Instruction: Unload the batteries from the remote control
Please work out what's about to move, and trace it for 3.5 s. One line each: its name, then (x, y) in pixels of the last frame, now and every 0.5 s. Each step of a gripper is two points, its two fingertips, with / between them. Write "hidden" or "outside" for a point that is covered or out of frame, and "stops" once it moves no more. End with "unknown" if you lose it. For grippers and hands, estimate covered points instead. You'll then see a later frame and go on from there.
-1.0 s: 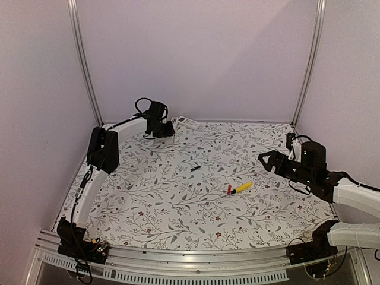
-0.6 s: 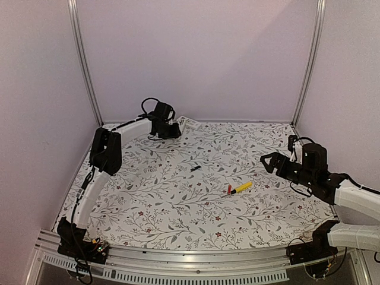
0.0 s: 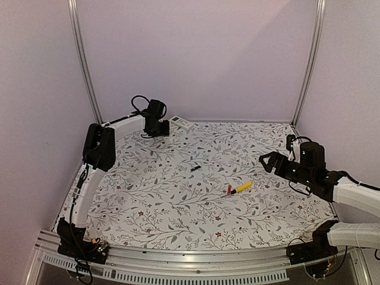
robot's left gripper: (159, 133)/(167, 132) (160, 133)/(170, 131) (168, 132)/(177, 129) (177, 132)/(184, 129) (180, 132)/(188, 129) (153, 117)/(165, 115) (98, 143)/(113, 138) (83, 146)/(101, 141)
robot's right gripper: (261, 158)/(276, 164) (261, 162)/(276, 169) (262, 166)/(277, 173) (262, 165)/(278, 173) (263, 165)/(278, 172) (268, 157)/(286, 163) (293, 147)/(311, 154) (301, 149)/(320, 154)

